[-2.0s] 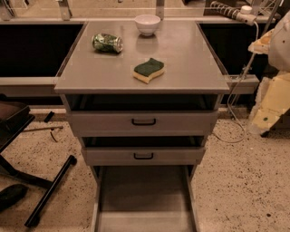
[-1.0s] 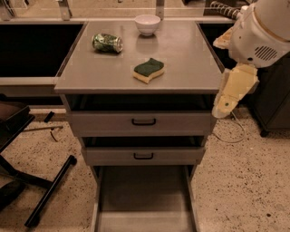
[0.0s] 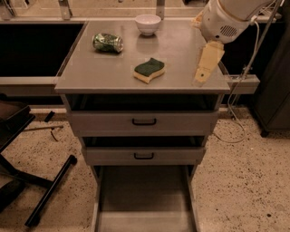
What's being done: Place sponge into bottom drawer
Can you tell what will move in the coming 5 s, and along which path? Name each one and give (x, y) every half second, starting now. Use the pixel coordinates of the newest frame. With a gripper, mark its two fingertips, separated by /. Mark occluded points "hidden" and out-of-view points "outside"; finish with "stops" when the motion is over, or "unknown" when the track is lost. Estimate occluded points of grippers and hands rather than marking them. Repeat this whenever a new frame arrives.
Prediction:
robot gripper with yellow fingers: (197, 85)/(192, 22) (193, 83)/(187, 25) (185, 81)/(178, 28) (175, 79)/(168, 31) (167, 80)/(159, 35) (159, 81)/(150, 40) (156, 83)/(147, 44) (155, 85)/(146, 46) (152, 85)/(145, 51) (149, 79)/(145, 59) (151, 73)/(148, 56)

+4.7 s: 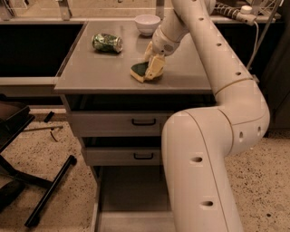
green and yellow sponge: (146, 71) (151, 64) (161, 52) (174, 37) (186, 23) (186, 43) (186, 63) (177, 85) (174, 94) (173, 115) (169, 148)
robot gripper with yellow fingers: (148, 77)/(145, 61) (152, 71)/(149, 53) (161, 60)/(160, 40) (172, 49)/(174, 24) (183, 37)/(187, 8) (181, 57)/(187, 28) (179, 77)/(187, 48) (172, 98)/(178, 70) (169, 107)/(175, 78) (168, 128)/(174, 100) (162, 160)/(169, 133)

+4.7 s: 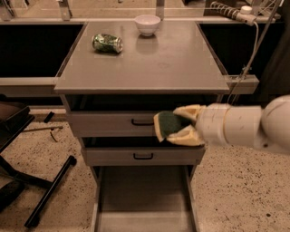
green and yellow sponge: (174, 126) (166, 159) (162, 175) (158, 184) (154, 192) (150, 192) (150, 192) (150, 190) (152, 188) (152, 189) (153, 191)
robot gripper with yellow fingers: (168, 139)/(174, 111) (160, 171)/(166, 144) (155, 186)/(162, 162) (151, 194)/(158, 172) (147, 202)/(155, 182) (143, 202)/(152, 183) (143, 201)/(151, 182) (144, 198)/(153, 181) (146, 195)/(155, 180) (147, 196)/(156, 182) (148, 198)/(157, 184)

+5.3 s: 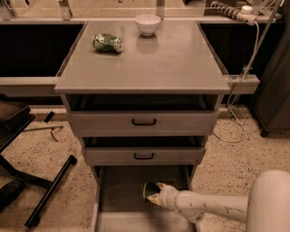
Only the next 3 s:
green and yellow sponge: (153, 191) (153, 198) (154, 202) stops
robot gripper with yellow fingers: (148, 198)/(157, 184) (148, 204)/(158, 191) (149, 208)/(158, 196) (149, 211)/(159, 198) (149, 211)/(159, 198) (149, 213)/(162, 196) (147, 222)/(167, 191)

